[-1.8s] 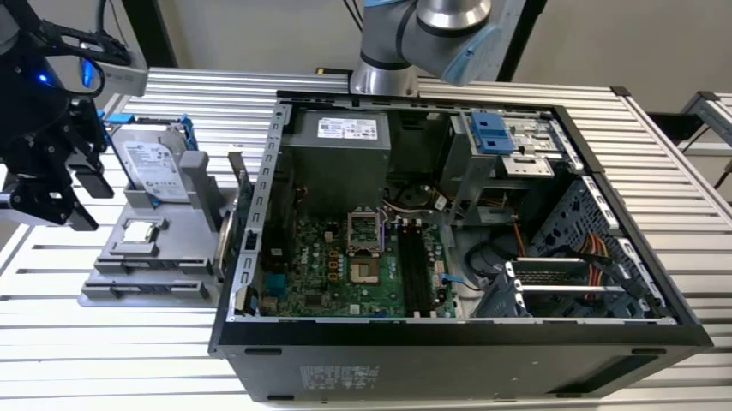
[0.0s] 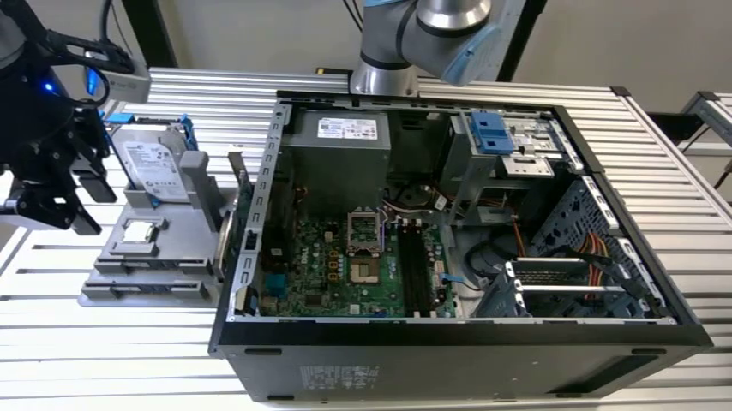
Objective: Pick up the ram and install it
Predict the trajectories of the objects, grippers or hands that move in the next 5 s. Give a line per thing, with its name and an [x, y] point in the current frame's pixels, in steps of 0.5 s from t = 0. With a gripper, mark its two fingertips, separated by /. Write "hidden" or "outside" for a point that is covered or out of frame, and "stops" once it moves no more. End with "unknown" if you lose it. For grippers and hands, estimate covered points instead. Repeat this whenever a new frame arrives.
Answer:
gripper: [108, 176]/[75, 243] [109, 177]/[76, 244] [109, 178]/[76, 245] [110, 179]/[77, 246] [111, 180]/[78, 247] [112, 181]/[79, 248] [114, 182]/[81, 249] [118, 184]/[85, 250] [123, 185]/[91, 251] stops

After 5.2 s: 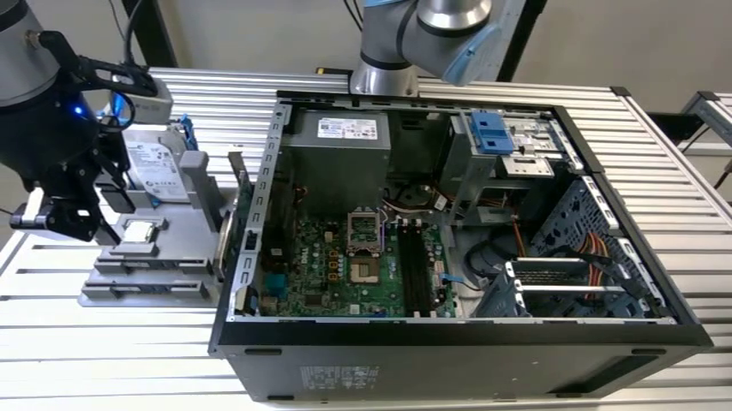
gripper: [127, 188]/[96, 254] [129, 189]/[98, 254] [130, 190]/[99, 256] [131, 192]/[100, 257] [132, 194]/[102, 259] [133, 195]/[103, 260] [134, 198]/[105, 262] [135, 199]/[105, 263] stops

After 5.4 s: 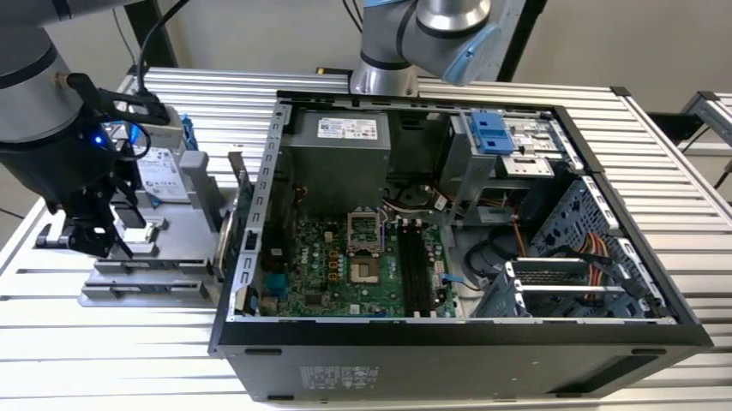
gripper: [138, 205]/[110, 269] [140, 207]/[111, 271] [141, 209]/[113, 272] [141, 210]/[114, 274] [142, 212]/[115, 275] [142, 214]/[115, 277] [142, 217]/[115, 281] stops

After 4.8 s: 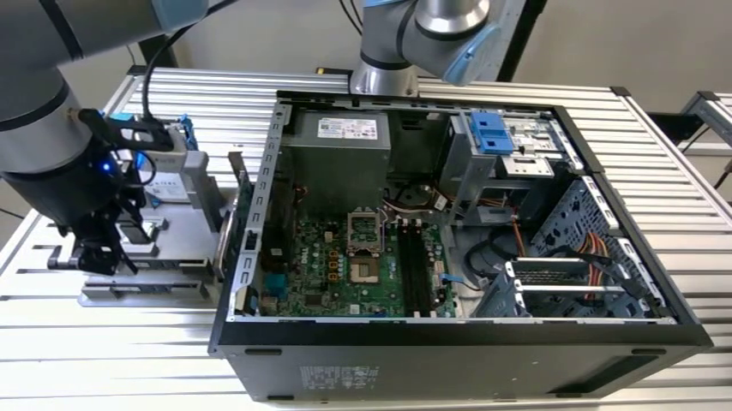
gripper: [142, 222]/[115, 285] [143, 223]/[117, 287] [144, 225]/[118, 288] [145, 226]/[119, 289] [145, 227]/[119, 290] [145, 229]/[119, 291] [146, 230]/[120, 293] [146, 233]/[120, 296] [146, 236]/[120, 299] stops

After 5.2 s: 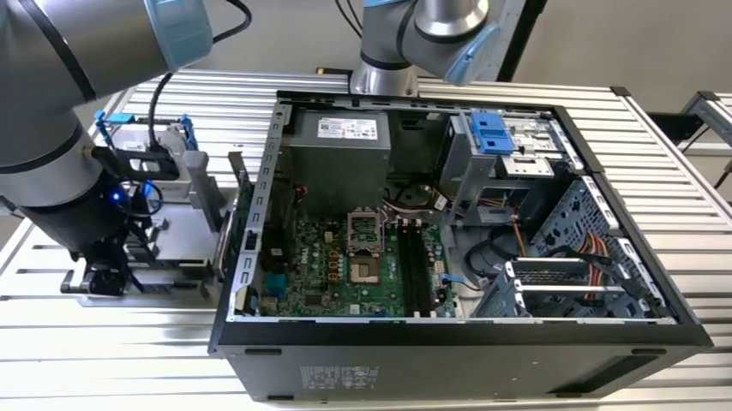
gripper: [148, 242]/[123, 305] [149, 244]/[124, 307] [150, 246]/[126, 309] [151, 249]/[127, 311] [150, 250]/[126, 313] [151, 252]/[127, 314] [151, 253]/[127, 315] [150, 254]/[126, 316] [150, 254]/[126, 316] [150, 254]/[126, 316] [143, 288]/[143, 288]

